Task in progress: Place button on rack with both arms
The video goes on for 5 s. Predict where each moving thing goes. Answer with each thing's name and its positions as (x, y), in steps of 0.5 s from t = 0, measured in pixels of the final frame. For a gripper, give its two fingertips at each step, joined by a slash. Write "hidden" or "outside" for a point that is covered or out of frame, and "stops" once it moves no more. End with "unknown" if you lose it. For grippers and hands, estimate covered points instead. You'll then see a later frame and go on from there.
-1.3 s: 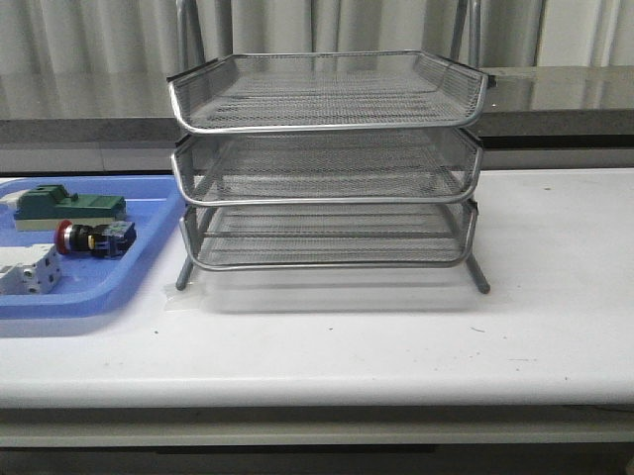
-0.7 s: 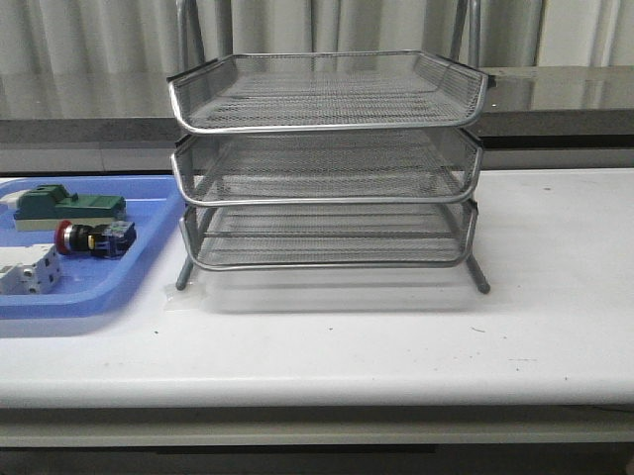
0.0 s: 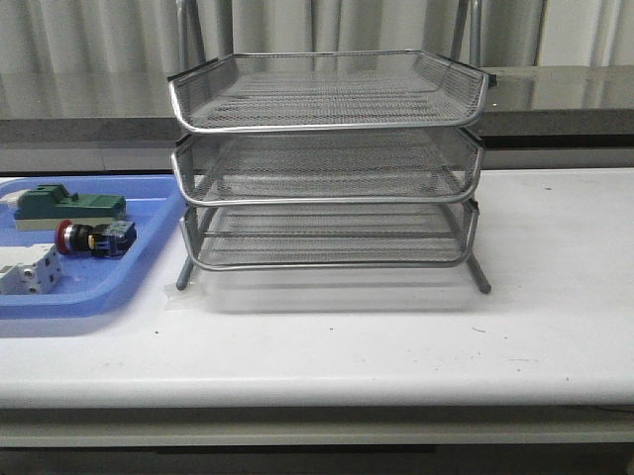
silver mesh sliding rack tray: (327, 167) (327, 167) (327, 167) (327, 167) (327, 167) (327, 167) (327, 167) (327, 167) (325, 165) (325, 186) (325, 197)
robot's right gripper: outside outside outside outside (550, 94)/(599, 139) (482, 159)/(518, 200) (441, 175)/(472, 212) (439, 197)/(453, 215) (436, 193)/(445, 205) (455, 227)/(465, 240) (481, 259)/(493, 274)

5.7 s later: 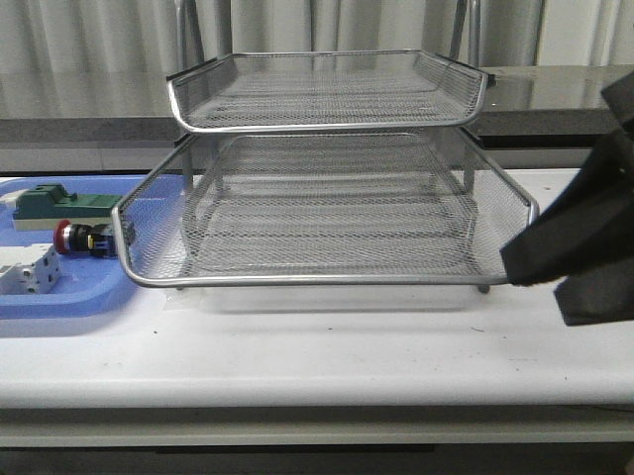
robot's left gripper: outside outside outside outside outside outside outside outside outside outside outside/(27, 75)
robot's right gripper: (513, 281)/(563, 320) outside outside outside stops

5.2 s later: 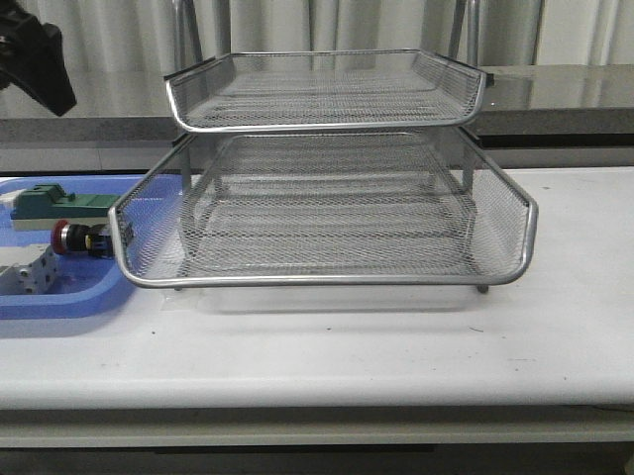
red-capped push button switch: (95, 238) (95, 238) (95, 238) (95, 238) (95, 238) (93, 238) (92, 238) (90, 223) (79, 144) (47, 68) (80, 47)
robot's left gripper: (13, 92)/(62, 110) (74, 171)/(92, 195) (96, 174)/(116, 193) (105, 214)/(116, 237) (101, 228)/(109, 255) (103, 242)/(111, 269) (106, 247)/(109, 261) (104, 238)/(107, 250) (95, 151)/(98, 162) (44, 72)/(47, 84) (76, 53)/(70, 66)

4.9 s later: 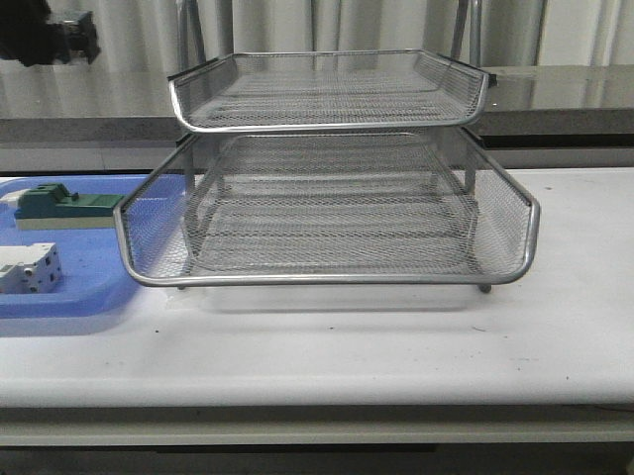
red-capped push button switch: (43, 39) (214, 99) (309, 167) (311, 201) (296, 229) stops
robot's left gripper: (40, 48)/(37, 61) (239, 111)/(233, 128) (343, 186)/(346, 208) (340, 193)/(344, 220) (340, 189)/(344, 224) (332, 104)/(349, 119) (153, 10)/(172, 16) outside outside outside outside

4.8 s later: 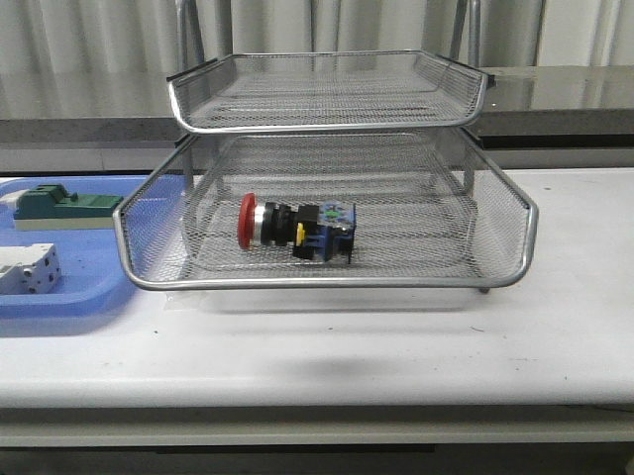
red-capped push button switch: (296, 229) (296, 229) (296, 229) (296, 229) (296, 229) (296, 229) (296, 229) (297, 221) (302, 194) (307, 171) (307, 168)
silver mesh sliding rack tray: (326, 213) (326, 213) (326, 213) (326, 213) (326, 213) (326, 213) (326, 213) (326, 208) (326, 188) (326, 170) (327, 167)
robot's right gripper: outside outside outside outside outside (579, 311)/(579, 311) (403, 363)/(403, 363) (362, 333)/(362, 333) (328, 287)/(328, 287) (363, 221)/(363, 221) (385, 163)/(385, 163)

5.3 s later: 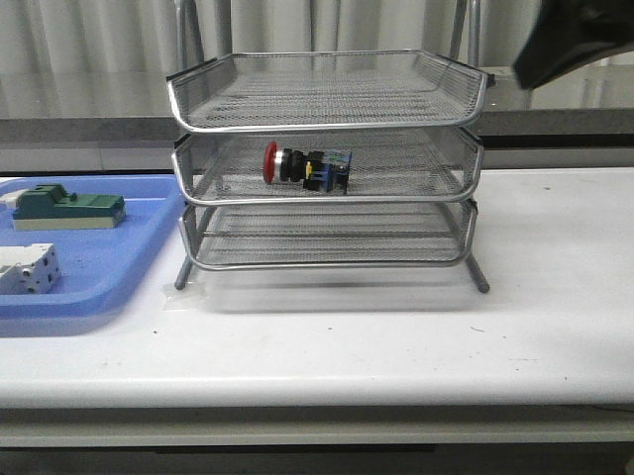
robot's right gripper: (513, 80)/(513, 80) outside outside outside outside outside outside stops

